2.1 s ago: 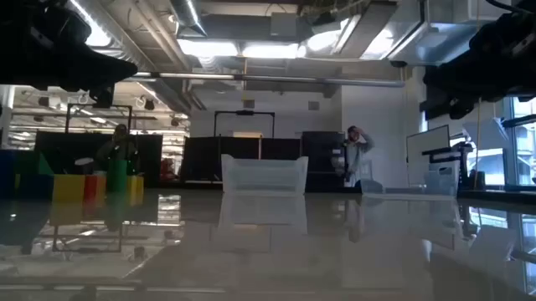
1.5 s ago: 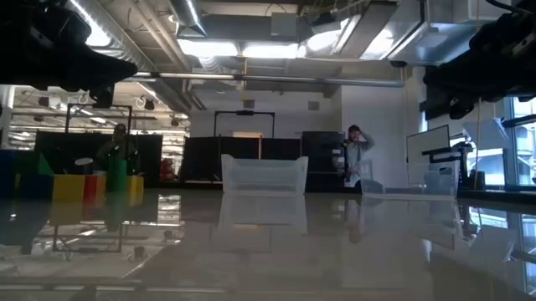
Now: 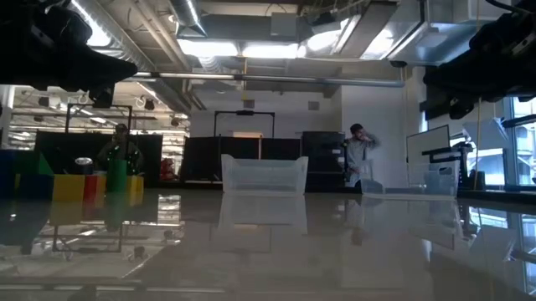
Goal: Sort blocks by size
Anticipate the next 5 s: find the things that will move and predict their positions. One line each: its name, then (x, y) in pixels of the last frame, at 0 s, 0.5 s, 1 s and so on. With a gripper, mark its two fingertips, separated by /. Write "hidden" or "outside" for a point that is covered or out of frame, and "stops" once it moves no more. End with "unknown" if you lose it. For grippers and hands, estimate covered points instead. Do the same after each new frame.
robot's left gripper: (135, 72)/(135, 72) (135, 72)/(135, 72) (135, 72)/(135, 72) (137, 67)/(137, 67) (142, 64)/(142, 64) (144, 65)/(144, 65) (148, 79)/(148, 79) (146, 95)/(146, 95) (141, 108)/(141, 108) stops
robot's right gripper: (426, 83)/(425, 85) (426, 83)/(425, 84) (422, 84)/(421, 85) (416, 56)/(416, 57) (393, 82)/(393, 83) (330, 86)/(331, 86) (261, 87)/(261, 88) (207, 107)/(207, 107) (145, 109)/(147, 110) (75, 119)/(92, 123) (60, 163)/(82, 161)

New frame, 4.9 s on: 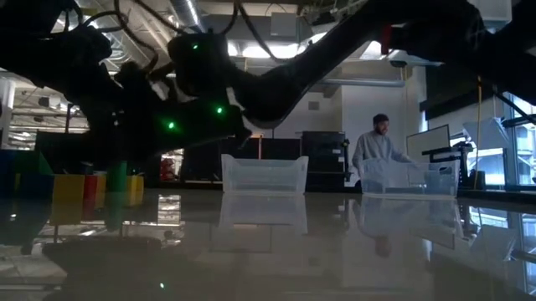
red cube: (84, 186) (84, 186) (86, 186) (85, 186) (85, 186) (87, 186) (87, 186) (95, 186) (102, 186) (106, 186) (106, 186)
yellow cube: (69, 187) (69, 187) (61, 187) (63, 187) (64, 187) (70, 186) (70, 186) (75, 186) (80, 186) stops
blue cube: (35, 186) (35, 186) (33, 186) (33, 186) (33, 186) (33, 186) (33, 186) (29, 186) (24, 186) stops
robot's left gripper: (141, 108)/(141, 108) (141, 108)/(141, 108) (141, 108)/(141, 108) (141, 109)/(141, 109) (141, 109)/(141, 109) (141, 109)/(141, 109) (141, 109)/(141, 109) (141, 110)/(141, 110) (139, 113)/(139, 113) (133, 125)/(133, 124) (117, 149)/(117, 149)
robot's right gripper: (60, 154)/(81, 154) (65, 176)/(86, 172) (71, 157)/(90, 154) (56, 158)/(77, 156) (70, 182)/(91, 177) (66, 150)/(87, 148) (82, 142)/(102, 143) (79, 168)/(100, 165) (119, 182)/(134, 175) (132, 152)/(145, 147) (117, 154)/(134, 152)

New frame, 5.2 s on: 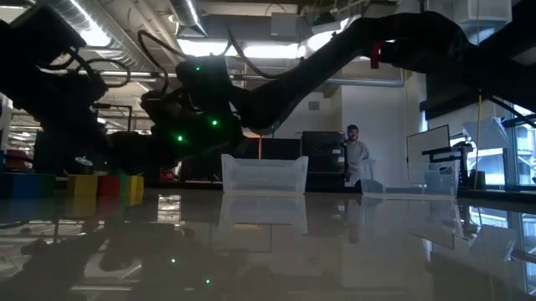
red cube: (106, 186) (108, 186) (116, 186) (116, 186) (121, 177) (127, 165) (142, 154) (193, 140) (244, 126) (262, 148) (264, 181)
robot's left gripper: (113, 157)/(113, 157) (97, 185)/(97, 185) (118, 177)/(118, 177) (114, 179)/(114, 179) (116, 177)/(116, 177) (120, 174)/(120, 174) (136, 136)/(136, 136) (138, 130)/(138, 130) (144, 125)/(144, 125) (154, 117)/(154, 116) (163, 109)/(163, 109)
robot's right gripper: (119, 161)/(136, 160) (122, 172)/(139, 169) (119, 164)/(133, 165) (112, 162)/(130, 163) (104, 189)/(126, 186) (109, 185)/(123, 181) (133, 147)/(144, 145) (188, 120)/(195, 117) (241, 130)/(245, 129) (257, 143)/(261, 143) (259, 134)/(265, 136)

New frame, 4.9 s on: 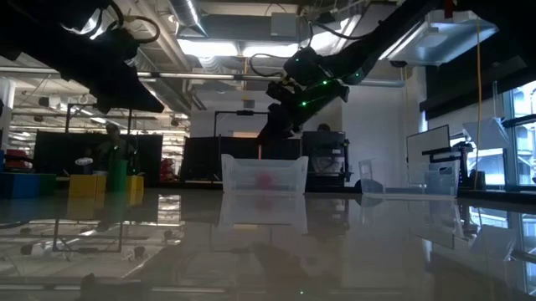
yellow cube: (85, 186) (85, 186) (85, 186) (81, 186) (68, 186) (56, 186) (53, 185) (52, 184) (29, 184) (14, 185) (14, 185)
robot's left gripper: (162, 110)/(162, 110) (163, 108)/(164, 101) (166, 87)/(162, 74) (117, 153)/(120, 146) (88, 178)/(92, 178) (84, 166)/(86, 168) (63, 168)/(56, 168) (62, 179)/(51, 181) (53, 187)/(41, 190) (106, 156)/(98, 154) (114, 151)/(104, 144)
robot's right gripper: (257, 142)/(264, 143) (269, 111)/(268, 116) (330, 125)/(319, 134) (330, 129)/(325, 134) (317, 113)/(315, 119) (315, 115)/(315, 119) (318, 122)/(318, 124) stops

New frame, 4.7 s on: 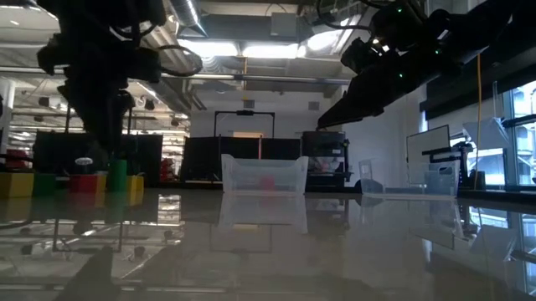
yellow cube: (14, 185) (14, 185) (14, 185) (13, 185) (21, 181) (87, 151) (194, 110) (243, 119) (250, 148) (249, 173) (249, 183)
robot's left gripper: (118, 149)/(110, 145) (71, 150)/(56, 143) (27, 161)/outside (17, 186)/outside (12, 192)/outside (89, 159)/(80, 160) (212, 108)/(213, 107) (250, 118)/(254, 119) (252, 139)/(258, 141) (247, 128)/(256, 130) (215, 116)/(221, 117)

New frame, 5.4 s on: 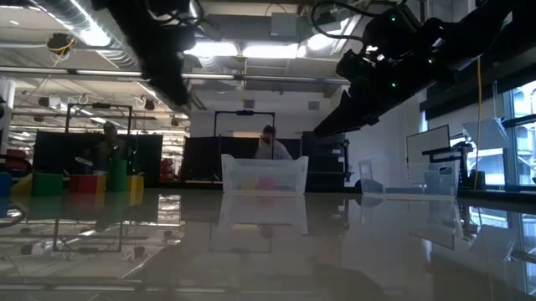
red cube: (84, 184) (84, 184) (84, 184) (84, 184) (84, 184) (86, 182) (109, 166) (186, 129) (245, 125) (246, 148) (234, 183)
robot's left gripper: (179, 105)/(184, 103) (117, 139)/(124, 142) (98, 150)/(108, 154) (82, 173)/(94, 179) (80, 180)/(92, 186) (85, 186)/(92, 191) (100, 170)/(105, 172) (200, 125)/(204, 122) (254, 124)/(259, 123) (249, 137)/(257, 136) (189, 107)/(197, 105)
robot's right gripper: (314, 134)/(317, 136) (314, 133)/(316, 135) (312, 129)/(314, 131) (311, 128)/(314, 130) (309, 125)/(312, 128) (310, 126)/(313, 129) (310, 126)/(313, 128) stops

